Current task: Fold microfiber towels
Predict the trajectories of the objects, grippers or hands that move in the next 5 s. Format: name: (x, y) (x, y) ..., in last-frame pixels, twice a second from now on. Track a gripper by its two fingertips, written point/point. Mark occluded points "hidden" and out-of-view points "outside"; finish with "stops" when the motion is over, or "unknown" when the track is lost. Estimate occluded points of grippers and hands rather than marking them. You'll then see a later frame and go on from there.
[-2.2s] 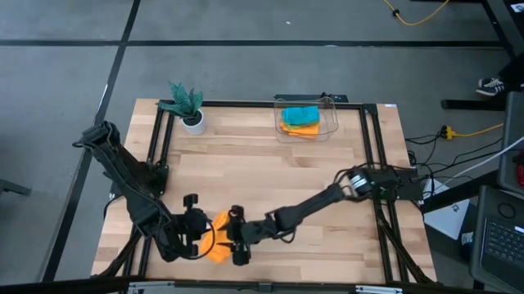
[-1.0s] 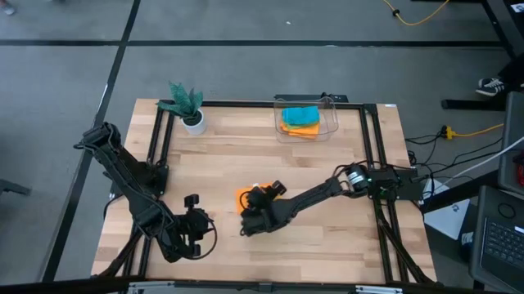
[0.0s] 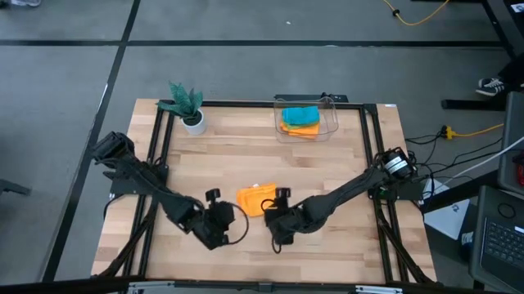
orange microfiber towel: (259, 199) (259, 199) (259, 199) (259, 199) (259, 199) (271, 172) (283, 144) (296, 117) (299, 120) stops
robot's left gripper: (233, 213)/(234, 220) (246, 188)/(248, 196) (249, 178)/(251, 186) (251, 183)/(253, 190) (251, 183)/(253, 191) (238, 177)/(240, 185) (221, 181)/(221, 190) (222, 182)/(222, 192) (224, 173)/(226, 183) stops
robot's right gripper: (271, 217)/(272, 205) (265, 221)/(264, 210) (265, 214)/(264, 201) (264, 203)/(263, 190) (262, 203)/(262, 196) (263, 200)/(263, 199) (281, 165)/(281, 163) (298, 118)/(299, 117) (302, 116)/(303, 115) (302, 124)/(303, 120) (302, 130)/(304, 117)

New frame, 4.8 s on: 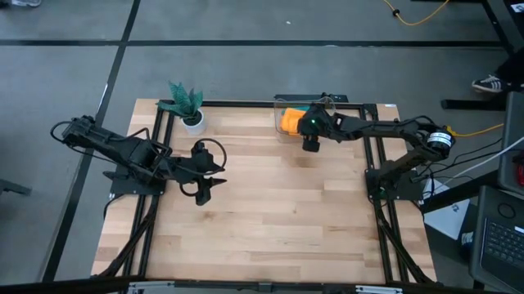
robot's left gripper: (225, 171)/(226, 180) (225, 171)/(226, 180) (225, 171)/(226, 180) (225, 171)/(226, 180) (226, 171)/(227, 181) (228, 174)/(229, 183) (227, 174)/(229, 183) (227, 174)/(229, 183) (220, 172)/(221, 182) (201, 157)/(201, 166) (199, 160)/(198, 169)
robot's right gripper: (302, 130)/(304, 119) (299, 127)/(302, 114) (311, 122)/(316, 110) (313, 116)/(319, 104) (314, 122)/(320, 111) (309, 114)/(316, 104) (312, 129)/(319, 120) (310, 120)/(317, 110) (305, 125)/(313, 116) (319, 159)/(323, 150) (320, 165)/(322, 154)

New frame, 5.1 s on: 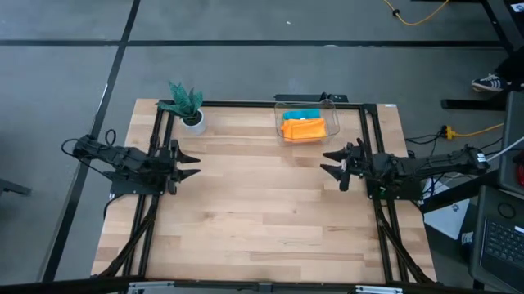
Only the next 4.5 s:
robot's left gripper: (201, 162)/(200, 170) (206, 171)/(204, 180) stops

